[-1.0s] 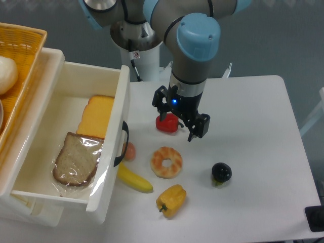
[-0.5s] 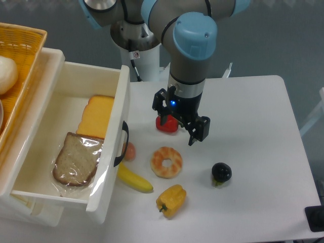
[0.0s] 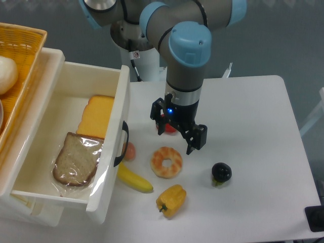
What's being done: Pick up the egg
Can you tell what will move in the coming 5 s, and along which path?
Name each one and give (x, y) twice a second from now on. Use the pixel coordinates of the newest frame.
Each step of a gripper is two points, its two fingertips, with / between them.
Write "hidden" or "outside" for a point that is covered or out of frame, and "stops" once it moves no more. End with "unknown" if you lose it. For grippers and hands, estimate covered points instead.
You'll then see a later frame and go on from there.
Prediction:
gripper: (188, 151)/(162, 133) (184, 157)/(159, 139) (180, 158)/(157, 138) (178, 163)/(161, 140) (164, 158)/(153, 134) (158, 155)/(148, 131) (149, 157)/(138, 133) (140, 157)/(132, 133) (138, 158)/(132, 134) (134, 159)/(129, 135) (133, 159)/(128, 135)

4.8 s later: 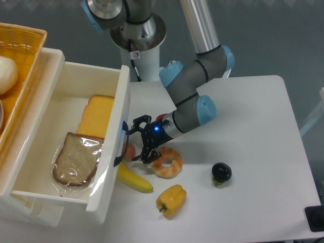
brown egg: (129, 151) (129, 151) (129, 151) (129, 151) (128, 151) (129, 150) (129, 149) (130, 148) (131, 149) (139, 152) (151, 155)
gripper: (133, 159)/(128, 135) (133, 159)/(128, 135) (133, 158)/(128, 135) (132, 158)/(127, 134) (131, 158)/(126, 134) (129, 158)/(125, 134) (128, 156)/(125, 138) (127, 154)/(125, 141) (128, 152)/(126, 146) (135, 153)/(135, 151) (144, 159)/(143, 157)

